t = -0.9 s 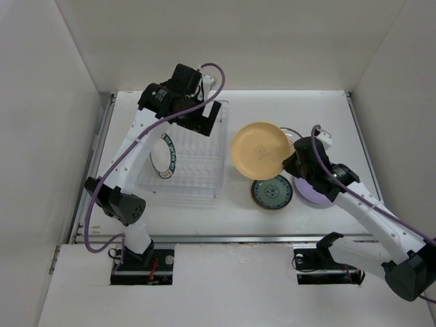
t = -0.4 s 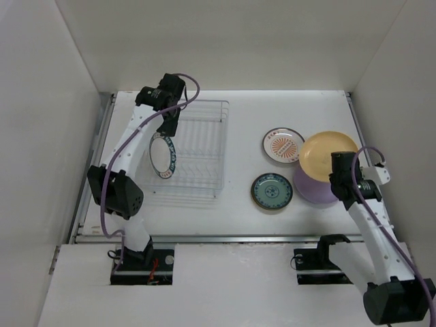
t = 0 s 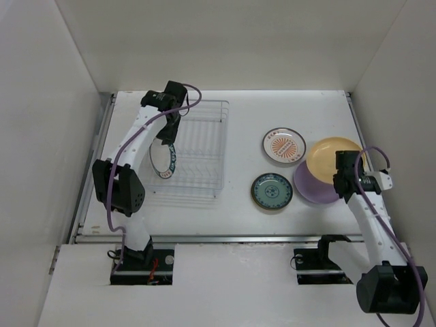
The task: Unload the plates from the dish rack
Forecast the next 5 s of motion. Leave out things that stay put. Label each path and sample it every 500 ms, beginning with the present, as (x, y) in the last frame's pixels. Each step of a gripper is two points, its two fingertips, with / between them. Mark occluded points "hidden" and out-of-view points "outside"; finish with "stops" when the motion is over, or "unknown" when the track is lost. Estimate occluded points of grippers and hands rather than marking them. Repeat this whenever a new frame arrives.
yellow plate: (336, 160) (323, 176) (321, 179) stops
white plate with green lettered rim: (163, 155) (163, 155) (163, 155) (161, 142) (172, 126) (193, 131) (206, 136) (249, 126) (282, 131) (285, 144) (284, 144)
robot's left gripper: (145, 138)/(161, 143) (148, 146)/(159, 150) (149, 147)/(153, 148) (156, 132)/(158, 132) (156, 121)/(158, 122) (172, 119)/(173, 119) (187, 126)/(188, 126) (159, 112)/(187, 115) (126, 114)/(157, 116) (125, 118)/(156, 121) (121, 117)/(152, 121)
robot's right gripper: (343, 184)/(343, 184) (332, 188)/(334, 202) (332, 179)/(336, 199) (326, 156)/(335, 171) (286, 149)/(296, 155) (221, 145)/(232, 146) (222, 138)/(222, 138) (253, 127)/(253, 127) (293, 138)/(293, 138) (293, 147)/(306, 158) (295, 143)/(311, 152)

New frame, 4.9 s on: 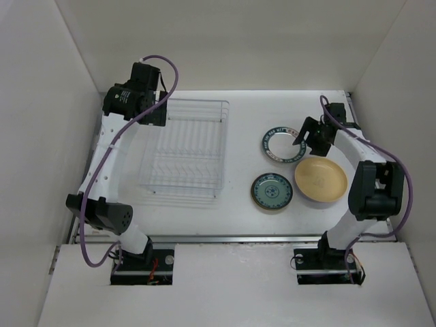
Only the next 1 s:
robot's left gripper: (123, 117)/(154, 121) (84, 139)/(114, 136) (79, 140)/(110, 134)
robot's right gripper: (294, 144)/(310, 152) (369, 118)/(394, 137) (434, 157)/outside

